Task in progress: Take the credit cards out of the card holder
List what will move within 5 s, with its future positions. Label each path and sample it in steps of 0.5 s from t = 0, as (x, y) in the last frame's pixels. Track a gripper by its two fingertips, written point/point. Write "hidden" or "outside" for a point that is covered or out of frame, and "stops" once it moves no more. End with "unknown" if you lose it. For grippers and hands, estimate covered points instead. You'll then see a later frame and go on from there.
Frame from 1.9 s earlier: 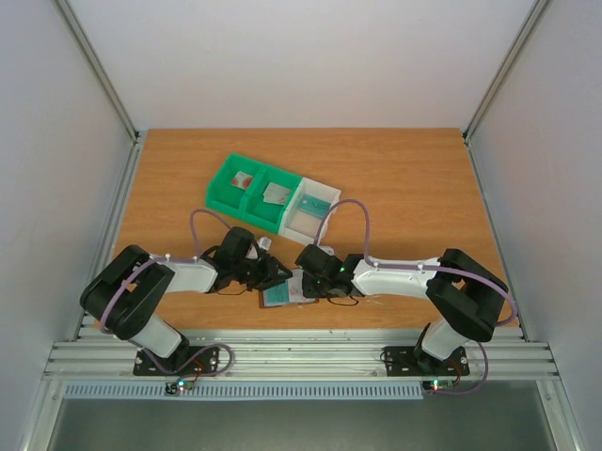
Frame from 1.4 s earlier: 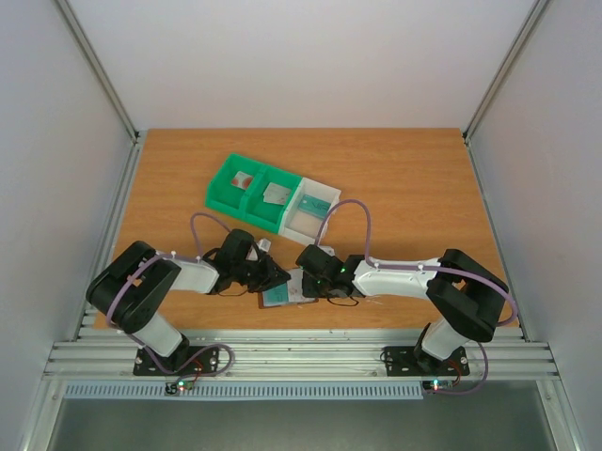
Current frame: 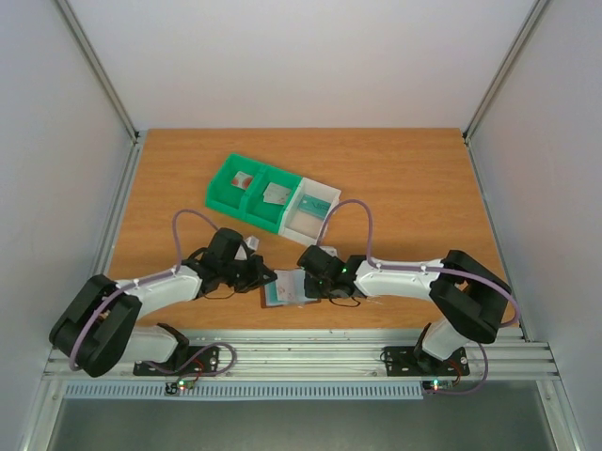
white patterned credit card: (286, 286) (275, 287) (276, 272) (277, 257) (280, 265) (283, 278) (285, 291) (286, 290) (285, 282) (264, 237) (262, 211)
robot's left gripper: (276, 277)/(276, 277) (267, 276)/(267, 276) (265, 261)/(265, 261) (267, 249)/(267, 249) (268, 252)/(272, 249) (264, 265)/(270, 269) (267, 278)/(268, 282) (269, 285)/(269, 285) (268, 275)/(268, 275) (253, 233)/(253, 233) (246, 195)/(246, 195)
robot's right gripper: (311, 285)/(312, 285) (310, 281)/(314, 280) (290, 278)/(304, 272) (278, 274)/(287, 270) (287, 279)/(287, 279) (298, 297)/(298, 297) (304, 310)/(304, 310) (301, 312)/(301, 312) (302, 312)/(304, 292) (301, 303)/(313, 273) (301, 301)/(315, 273)

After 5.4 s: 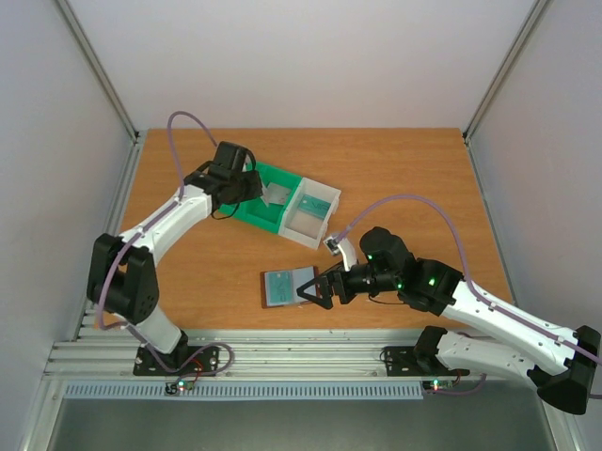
white patterned credit card: (262, 193) (271, 193) (275, 193) stops
robot's left gripper: (257, 187)/(257, 187) (269, 187)/(269, 187) (274, 186)/(274, 186) (273, 187)/(276, 187) (272, 187)/(276, 186) (269, 182)/(280, 180) (259, 176)/(278, 173) (250, 234)/(266, 231) (259, 263)/(265, 261) (270, 279)/(271, 278) (270, 283)/(270, 283)
robot's right gripper: (300, 299)/(314, 271) (302, 299)/(317, 271) (303, 297)/(318, 269) (301, 296)/(317, 270) (300, 295)/(317, 270) (302, 291)/(321, 266) (306, 287)/(328, 266) (301, 282)/(309, 277) (291, 283)/(296, 281) (287, 284)/(290, 282) (286, 286)/(289, 284)

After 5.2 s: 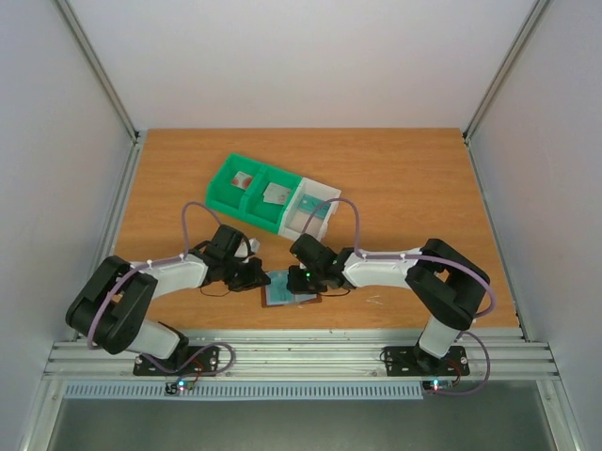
teal VIP credit card: (280, 287) (281, 286) (281, 286) (289, 284) (297, 283) (300, 281) (297, 282) (294, 288) (294, 282) (293, 275) (290, 254)
robot's left gripper: (270, 282)/(270, 282) (270, 281)/(270, 281) (269, 281)/(270, 281) (268, 281)/(270, 280) (268, 281)/(270, 280) (262, 280)/(270, 278) (269, 263)/(281, 264) (276, 275)/(280, 278) (279, 278)/(279, 278) (280, 265)/(280, 265) (274, 235)/(274, 235)
robot's right gripper: (287, 286)/(289, 284) (286, 284)/(288, 283) (286, 283)/(286, 283) (289, 282)/(289, 282) (297, 280)/(297, 280) (306, 276)/(306, 276) (304, 277)/(304, 277) (299, 286)/(299, 286) (298, 285)/(298, 285) (304, 274)/(310, 264) (298, 258)/(308, 252)

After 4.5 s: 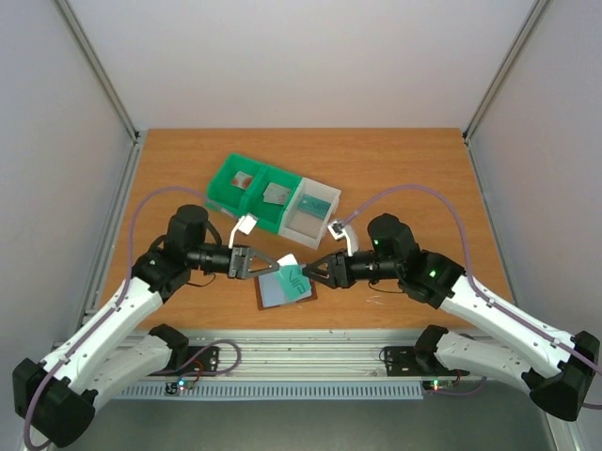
teal VIP credit card: (293, 277) (290, 255) (287, 239) (285, 226) (283, 228) (293, 230) (307, 217) (314, 206) stops
robot's left gripper: (280, 267)/(280, 267) (274, 237)/(274, 237) (270, 227)/(270, 227) (270, 224)/(270, 224) (266, 231)/(271, 225) (258, 242)/(272, 232) (239, 244)/(265, 239) (235, 252)/(264, 252) (224, 246)/(254, 249) stops
robot's right gripper: (303, 275)/(309, 265) (299, 259)/(309, 253) (293, 243)/(297, 242) (296, 240)/(296, 240) (295, 240)/(295, 240) (301, 243)/(301, 243) (316, 221)/(316, 221) (323, 212)/(323, 212) (315, 203)/(315, 203) stops

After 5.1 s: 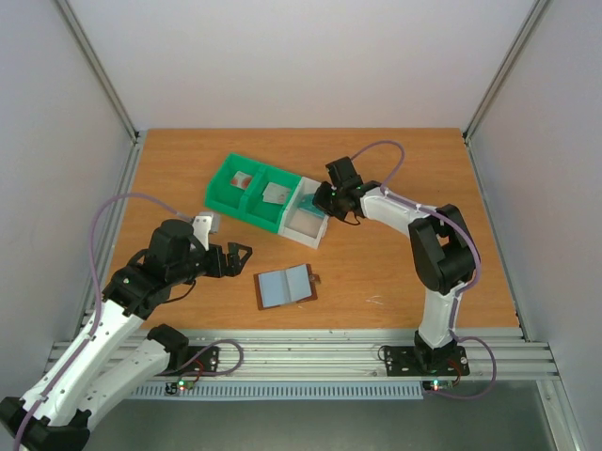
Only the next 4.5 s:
robot's left gripper: (222, 247)/(252, 251) (222, 248)/(252, 252) (219, 251)/(251, 253) (238, 272)/(263, 269) (253, 283)/(269, 278) (258, 287)/(268, 282) (267, 283)/(271, 281) (271, 281)/(276, 278) (245, 268)/(267, 261) (213, 236)/(245, 235)
robot's right gripper: (316, 200)/(317, 200) (316, 200)/(319, 200) (317, 196)/(324, 197) (317, 223)/(325, 223) (298, 269)/(306, 266) (301, 284)/(304, 283) (299, 288)/(301, 288) (299, 288)/(300, 287) (307, 284)/(315, 281) (316, 247)/(351, 236)

